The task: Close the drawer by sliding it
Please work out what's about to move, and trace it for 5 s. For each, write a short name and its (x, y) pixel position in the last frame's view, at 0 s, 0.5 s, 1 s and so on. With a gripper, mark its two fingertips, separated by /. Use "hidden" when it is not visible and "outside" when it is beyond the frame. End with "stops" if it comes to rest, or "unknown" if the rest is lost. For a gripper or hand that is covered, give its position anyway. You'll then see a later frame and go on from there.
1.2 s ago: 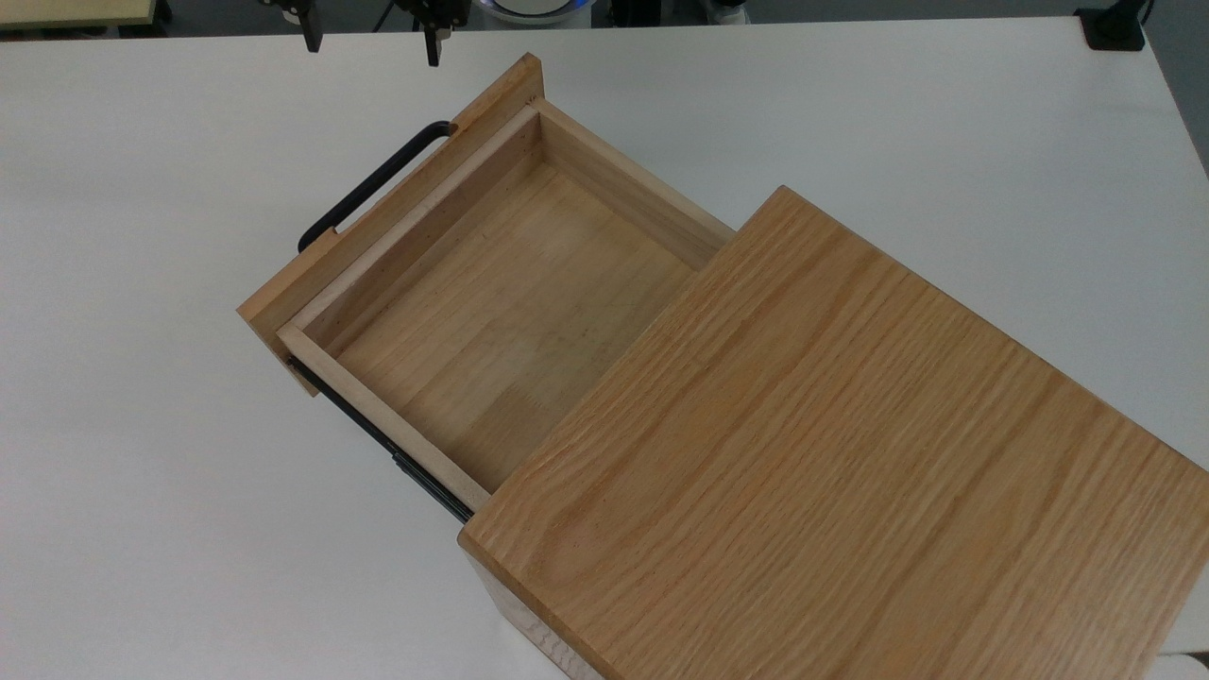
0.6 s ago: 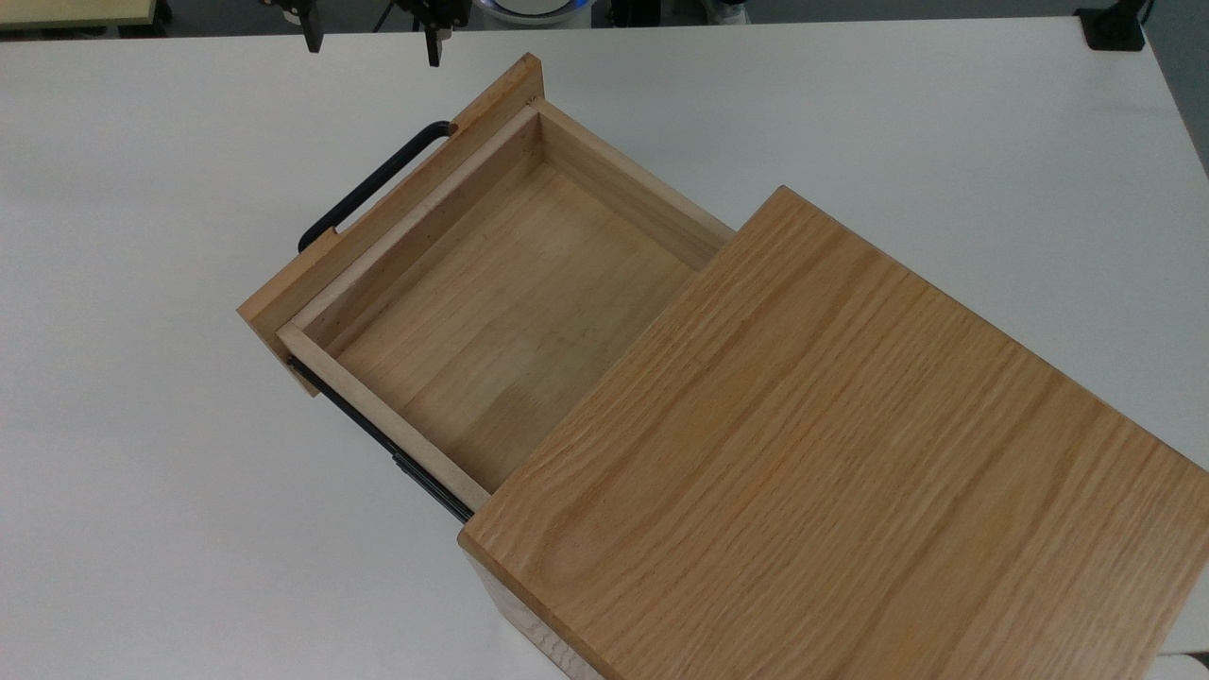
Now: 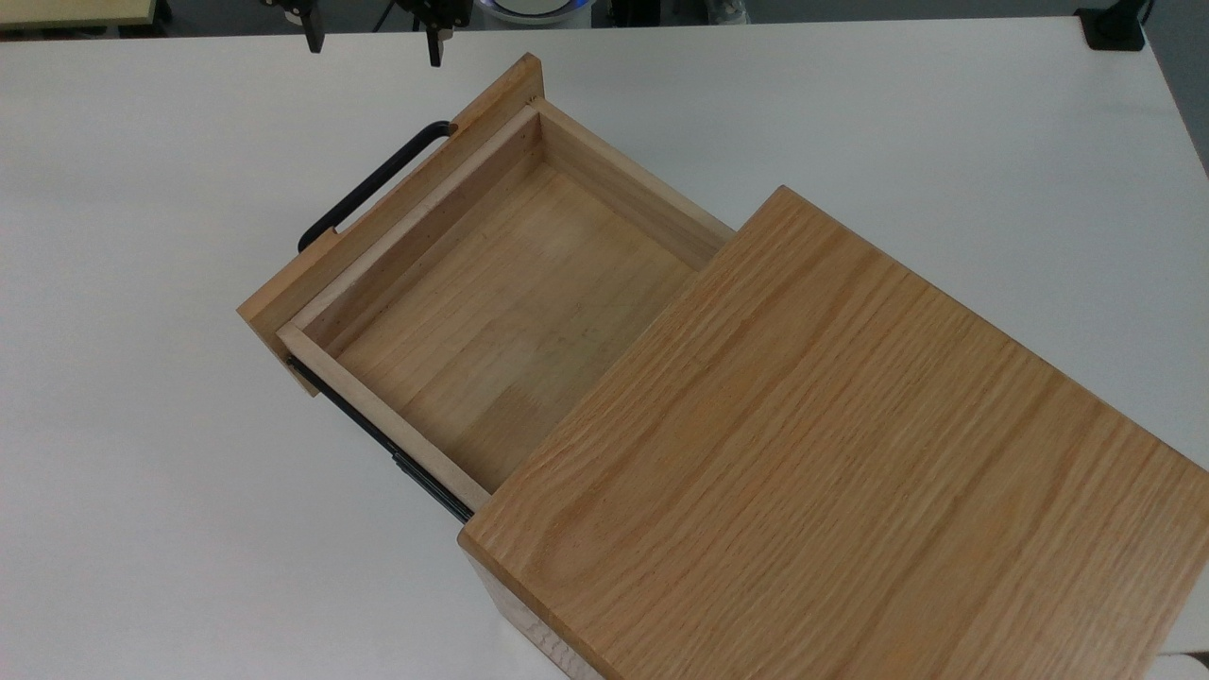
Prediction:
wooden drawer with black handle: (504, 297) (504, 297) (504, 297) (506, 298) (523, 311) (581, 355) (660, 415) (717, 459) (744, 479) stops
gripper: (325, 51)/(432, 63) (295, 59)/(404, 54) (254, 96)/(346, 92) (317, 171)/(318, 172) (358, 223)/(359, 223) (400, 266)/(401, 267) (476, 318)/(476, 319) (524, 363)/(525, 363) (543, 392)/(544, 393) (540, 395)/(541, 395) (467, 317)/(472, 319)

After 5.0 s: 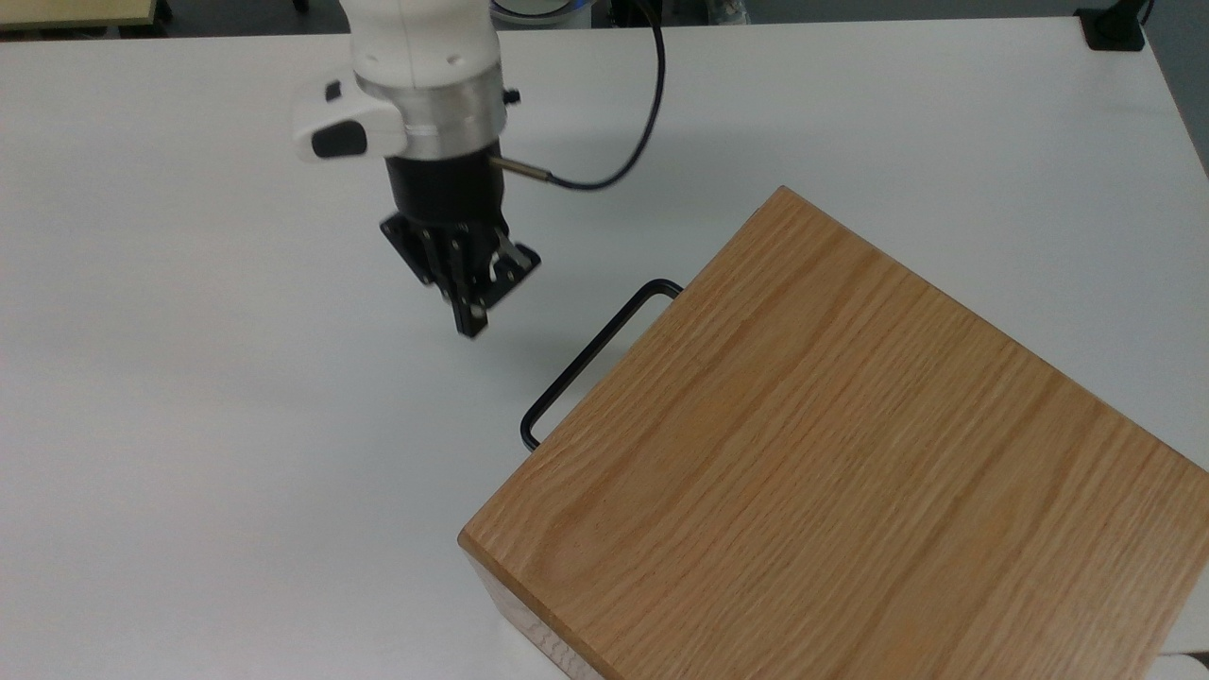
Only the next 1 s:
gripper: (472, 328)/(475, 330) (404, 150)/(438, 165) (410, 52)/(502, 86)

